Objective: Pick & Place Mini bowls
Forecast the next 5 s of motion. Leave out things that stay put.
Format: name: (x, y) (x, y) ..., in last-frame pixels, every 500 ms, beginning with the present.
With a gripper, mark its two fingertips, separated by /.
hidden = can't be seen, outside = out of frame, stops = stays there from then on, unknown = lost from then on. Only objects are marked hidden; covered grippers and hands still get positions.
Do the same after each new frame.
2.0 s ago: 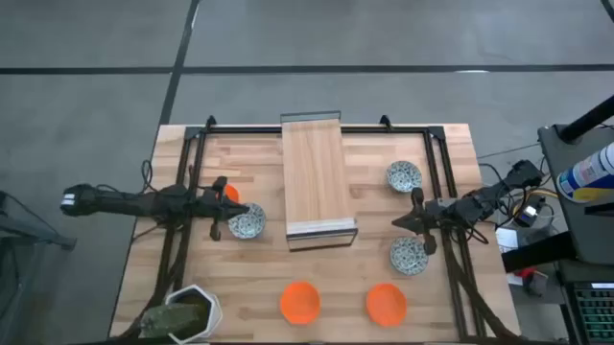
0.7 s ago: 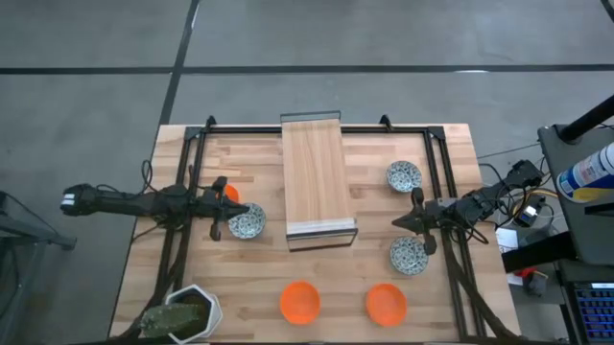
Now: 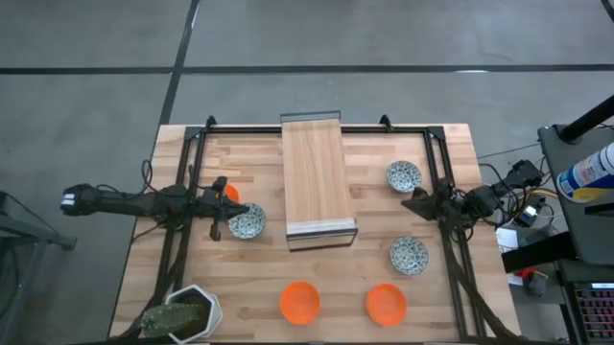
blue and white patterned bowl: (409, 256) (409, 256) (409, 256) (409, 256) (409, 256) (409, 256) (409, 257) (409, 258) (398, 238) (380, 204) (359, 172)
robot's left gripper: (249, 210)/(249, 210) (249, 209)/(249, 209) (248, 212)/(248, 212) (248, 210)/(248, 210) (248, 205)/(248, 205) (248, 204)/(248, 204) (248, 203)/(248, 203) (248, 201)/(248, 201) (248, 200)/(248, 200) (244, 192)/(244, 192) (244, 192)/(244, 192)
robot's right gripper: (401, 203)/(401, 203) (402, 201)/(402, 201) (398, 228)/(400, 224) (414, 230)/(417, 223) (414, 242)/(417, 234) (415, 244)/(418, 237) (415, 245)/(417, 240) (415, 247)/(415, 247) (416, 232)/(416, 232) (404, 201)/(404, 201) (370, 160)/(370, 160)

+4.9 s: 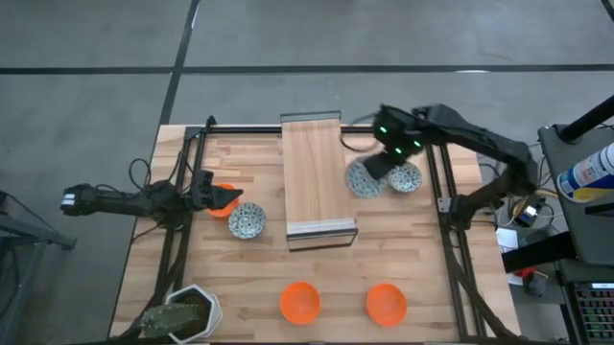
blue and white patterned bowl: (366, 177) (331, 149) (317, 137) stops
robot's right gripper: (378, 167)/(378, 167) (339, 134)/(339, 134) (328, 137)/(328, 137) (328, 133)/(328, 133) (325, 133)/(330, 131) (345, 135)/(348, 130) (369, 164)/(372, 159) (389, 183)/(393, 177) (393, 194)/(396, 189) (401, 198)/(404, 192) (401, 197)/(403, 193)

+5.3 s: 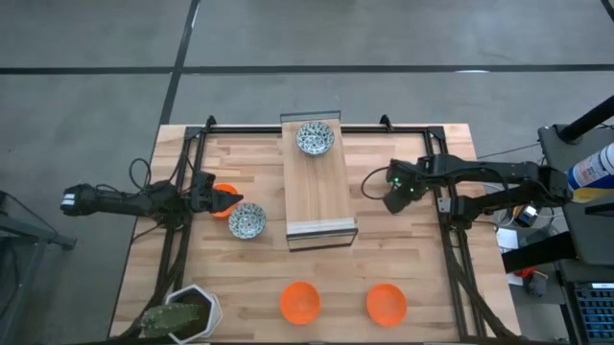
blue and white patterned bowl: (404, 176) (404, 176) hidden hidden hidden hidden hidden hidden (366, 137) (343, 126) (322, 127)
robot's right gripper: (400, 200)/(403, 198) (393, 201)/(396, 198) (394, 201)/(399, 193) (396, 194)/(401, 186) (397, 197)/(400, 189) (398, 195)/(399, 194) (396, 188)/(396, 188) (387, 171)/(387, 170) (371, 155)/(371, 155) (347, 143)/(347, 143) (329, 142)/(329, 141)

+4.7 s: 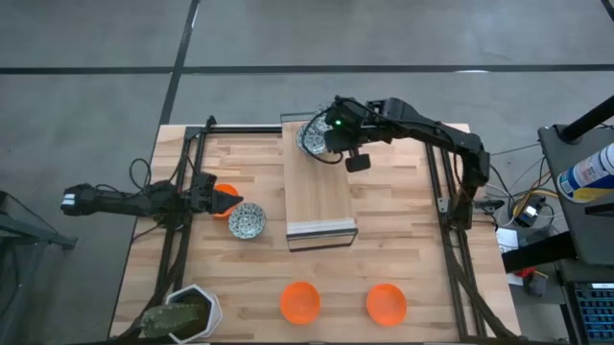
blue and white patterned bowl: (332, 120) (316, 132) stops
robot's right gripper: (337, 139)/(337, 139) (325, 144)/(325, 144) (322, 151)/(322, 151) (323, 154)/(323, 154) (321, 151)/(321, 151) (322, 150)/(321, 149) (323, 150)/(323, 150) (324, 152)/(323, 149) (323, 149)/(323, 147) (322, 143)/(322, 142) (320, 149)/(320, 148)

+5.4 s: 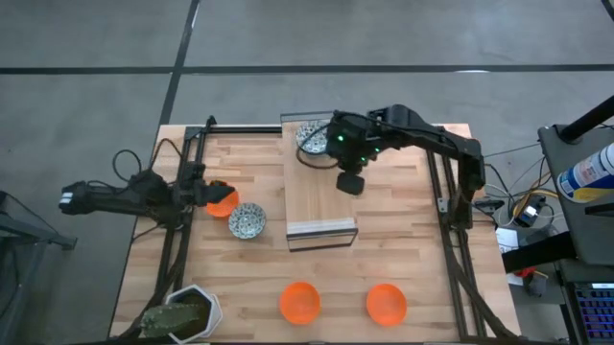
orange bowl: (222, 200) (222, 200) (222, 200) (222, 200) (222, 200) (222, 200) (222, 200) (226, 199) (231, 191) (251, 175) (278, 179)
robot's left gripper: (240, 191)/(235, 191) (241, 194)/(242, 195) (235, 191)/(240, 193) (225, 180)/(230, 183) (225, 178)/(229, 183) (224, 180)/(227, 186) (226, 181)/(227, 187) (226, 186)/(226, 186) (224, 175)/(224, 175) (244, 161)/(244, 161) (268, 168)/(268, 168)
robot's right gripper: (340, 168)/(340, 167) (352, 191)/(352, 190) (363, 206)/(363, 205) (355, 214)/(356, 214) (348, 226)/(348, 225) stops

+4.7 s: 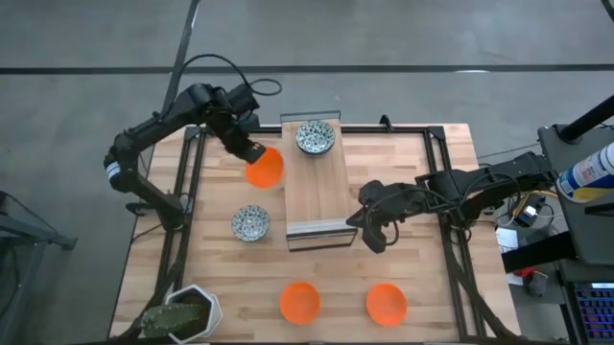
orange bowl: (264, 168) (287, 187) (312, 189) (314, 193) stops
robot's left gripper: (253, 159)/(253, 159) (276, 178)/(276, 178) (298, 179)/(298, 179) (300, 182)/(300, 182) (298, 182)/(301, 184) (300, 176)/(303, 178) (305, 168)/(307, 170) (293, 158)/(294, 160) (280, 152)/(281, 155) (274, 152)/(275, 155) (274, 152)/(275, 155)
robot's right gripper: (347, 223)/(347, 223) (350, 221)/(350, 221) (355, 213)/(355, 212) (356, 213)/(356, 212) (356, 213)/(356, 212) (362, 218)/(362, 218) (383, 245)/(385, 239) (391, 274)/(393, 267) (391, 291)/(393, 283) (390, 291)/(392, 283) (390, 289)/(390, 289)

